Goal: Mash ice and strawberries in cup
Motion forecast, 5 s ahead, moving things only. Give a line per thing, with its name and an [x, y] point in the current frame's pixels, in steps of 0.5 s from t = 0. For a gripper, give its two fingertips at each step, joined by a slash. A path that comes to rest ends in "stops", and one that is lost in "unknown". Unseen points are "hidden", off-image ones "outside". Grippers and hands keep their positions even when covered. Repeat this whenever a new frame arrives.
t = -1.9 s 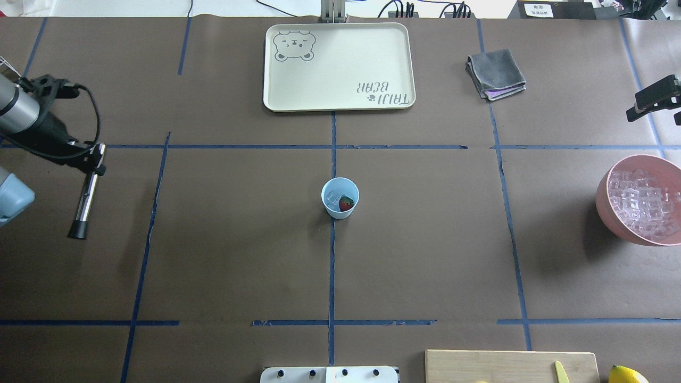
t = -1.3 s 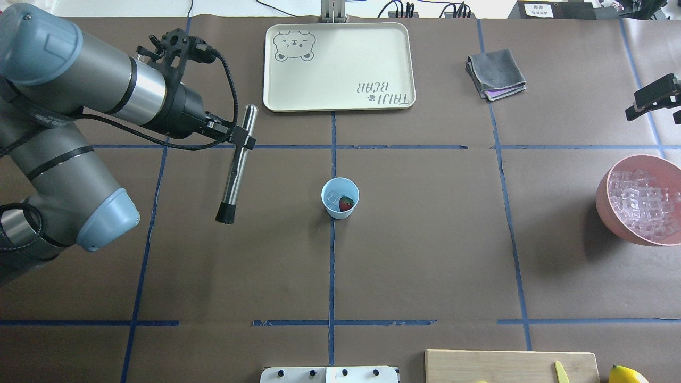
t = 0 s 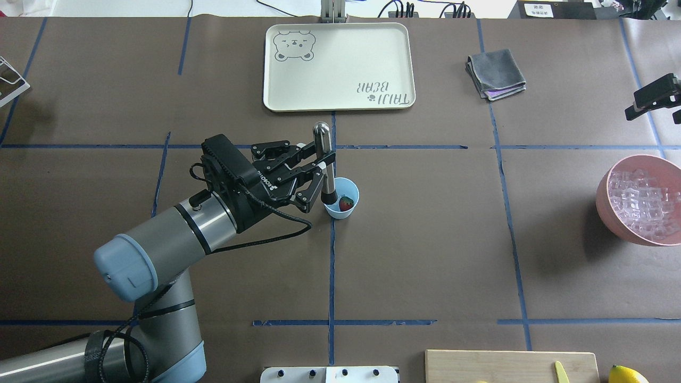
steel muddler with black tip: [326, 163] [337, 165] [341, 170] [339, 176] [339, 177] [343, 178] [336, 155] [316, 132] [236, 124] [121, 131] [58, 158]
robot's left gripper: [324, 143]/[335, 153] [337, 145]/[348, 155] [340, 154]/[351, 163] [338, 159]/[349, 168] [337, 162]/[348, 171] [341, 161]/[352, 170] [337, 145]/[349, 154] [319, 109]/[331, 118] [236, 104]/[247, 110] [124, 109]/[135, 112] [22, 157]/[33, 156]

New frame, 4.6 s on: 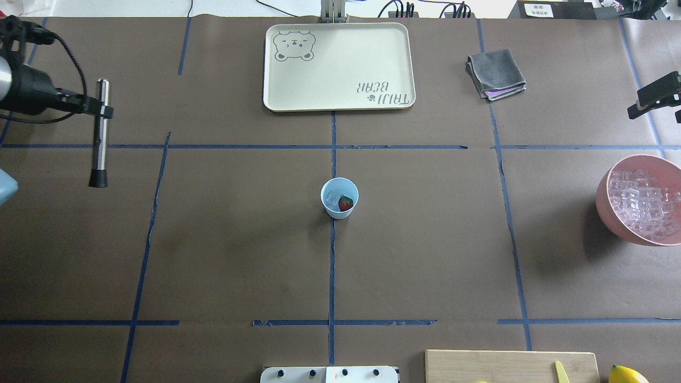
steel muddler with black tip: [100, 133] [49, 163] [0, 192] [2, 200] [3, 207] stops
robot's left gripper: [103, 113]/[113, 115] [13, 166]/[25, 165] outside/[8, 189] [4, 194]/[16, 194] [6, 193]/[18, 193] [6, 193]/[18, 193] [2, 192]/[14, 192] outside/[19, 191] outside/[25, 186] outside/[25, 164] outside
robot's right gripper: [630, 115]/[674, 119] [631, 115]/[675, 119] [632, 115]/[676, 119] [632, 116]/[676, 120] [632, 116]/[677, 120] [632, 116]/[676, 120] [632, 116]/[676, 120] [632, 115]/[676, 119] [633, 115]/[677, 119] [659, 118]/outside outside

